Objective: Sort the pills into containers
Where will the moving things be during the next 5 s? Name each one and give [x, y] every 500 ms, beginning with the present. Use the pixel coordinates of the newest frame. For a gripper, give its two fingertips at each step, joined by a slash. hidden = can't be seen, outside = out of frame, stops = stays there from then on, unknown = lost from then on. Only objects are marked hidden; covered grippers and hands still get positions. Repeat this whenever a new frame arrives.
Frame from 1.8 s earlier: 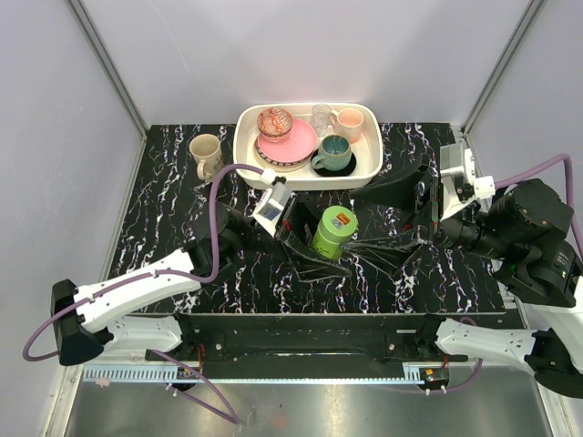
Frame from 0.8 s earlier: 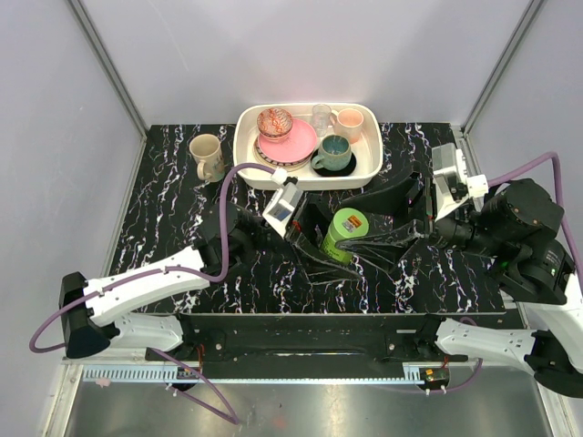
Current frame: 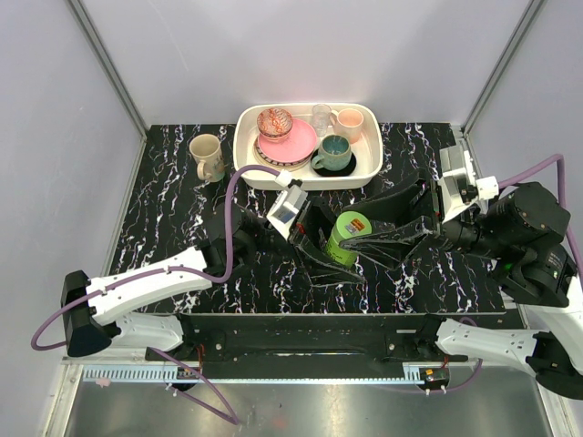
green pill bottle: [347, 239] [347, 239] [346, 249] [344, 243] [338, 217] [328, 186] [318, 169] [328, 200] [338, 224] [339, 220] [335, 188]
robot's left gripper: [373, 254]/[366, 276] [372, 252]/[366, 275] [369, 264]/[360, 287] [369, 263]/[361, 286] [359, 231]/[362, 253] [331, 187]/[346, 201] [327, 176]/[342, 188] [347, 211]/[354, 231] [357, 234]/[359, 257] [360, 239]/[360, 263] [350, 213]/[358, 233]
robot's right gripper: [337, 237]/[339, 209] [338, 237]/[340, 210] [338, 251]/[337, 222] [337, 250]/[336, 221] [327, 217]/[336, 195] [312, 168]/[330, 159] [328, 189]/[357, 167] [339, 228]/[354, 186] [334, 236]/[342, 198] [329, 231]/[333, 205] [323, 198]/[333, 180]

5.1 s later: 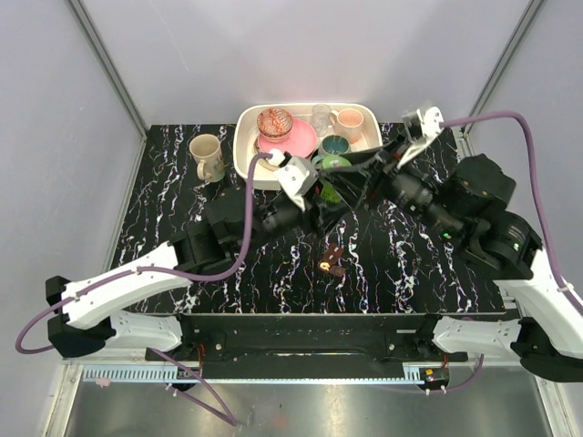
green pill bottle: [334, 178] [334, 196] [338, 222] [338, 228] [335, 194] [322, 194] [319, 208] [324, 215] [326, 215] [330, 215] [364, 216]
robot's left gripper: [339, 185]/[353, 202] [337, 188]/[351, 205] [354, 229]/[357, 253] [355, 236]/[357, 260] [346, 204]/[356, 224] [320, 191]/[336, 206] [330, 210]/[340, 230] [335, 218]/[344, 238] [335, 218]/[345, 238] [333, 213]/[347, 240] [289, 227]/[317, 248]
robot's right gripper: [322, 168]/[337, 156] [354, 173]/[378, 150] [345, 223]/[356, 186] [333, 234]/[338, 204] [325, 193]/[336, 178] [327, 173]/[355, 157] [323, 200]/[343, 178] [312, 220]/[325, 201] [312, 227]/[326, 208] [318, 224]/[331, 209] [354, 206]/[373, 203]

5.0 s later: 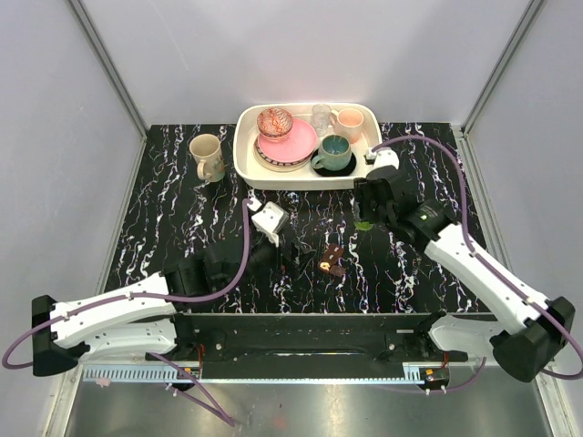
brown pill organizer: [332, 260] [332, 260] [332, 260] [332, 260] [332, 260] [332, 260] [332, 260] [330, 259] [326, 256] [322, 259] [320, 260]
robot's left gripper: [288, 229]/[315, 250] [286, 236]/[313, 254] [283, 240]/[310, 258] [284, 242]/[311, 259] [272, 234]/[299, 242] [273, 240]/[300, 248] [274, 241]/[300, 250] [272, 242]/[298, 250] [268, 244]/[295, 252] [268, 245]/[295, 254] [273, 244]/[299, 255]
robot's right gripper: [357, 207]/[376, 204] [362, 207]/[379, 208] [362, 213]/[379, 215] [361, 210]/[388, 213] [350, 192]/[362, 191] [352, 251]/[352, 251] [346, 263]/[346, 263] [338, 256]/[338, 256] [332, 250]/[332, 250] [324, 253]/[324, 253] [319, 238]/[329, 234]

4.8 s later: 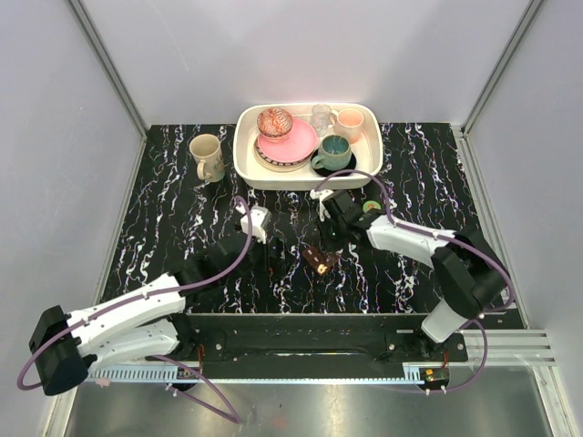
robot's left gripper: [268, 248]/[295, 257] [282, 236]/[305, 248] [293, 240]/[314, 252] [299, 239]/[316, 250] [301, 240]/[316, 250] [303, 242]/[315, 251] [308, 248]/[319, 256] [310, 250]/[318, 256] stops
robot's right gripper: [323, 248]/[323, 248] [329, 225]/[345, 220] [342, 249]/[361, 247] [351, 258]/[365, 260] [362, 262]/[369, 264] [362, 262]/[368, 264] [363, 263]/[369, 265] [360, 264]/[362, 264] [355, 262]/[355, 262] [344, 256]/[344, 256] [326, 255]/[326, 255]

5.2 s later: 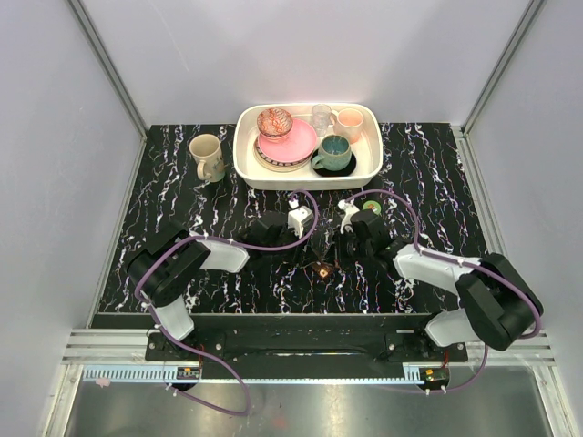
robot's right gripper: [323, 260]/[323, 260] [325, 265]/[325, 265] [324, 268]/[324, 268] [325, 271]/[325, 271] [327, 268]/[327, 268] [325, 269]/[325, 269] [325, 269]/[325, 269] [326, 269]/[326, 269] [332, 269]/[339, 268] [324, 270]/[345, 264] [317, 280]/[339, 270]

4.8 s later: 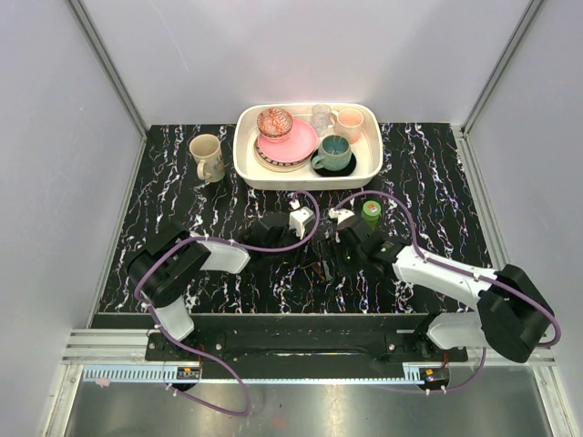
brown pill organizer: [320, 266] [320, 266] hidden hidden [317, 266] [315, 264] [312, 258] [310, 252] [309, 249] stops
robot's left gripper: [313, 254]/[319, 259] [313, 255]/[319, 260] [313, 256]/[320, 262] [310, 258]/[318, 264] [304, 252]/[313, 259] [283, 239]/[294, 243] [292, 238]/[299, 238] [297, 237]/[302, 235] [303, 243]/[309, 241] [307, 241]/[310, 240] [309, 240]/[310, 239]
robot's right gripper: [321, 273]/[344, 265] [320, 278]/[342, 268] [319, 276]/[334, 269] [320, 277]/[332, 271] [319, 277]/[330, 272] [319, 277]/[331, 272] [315, 270]/[326, 264] [311, 263]/[322, 257] stops

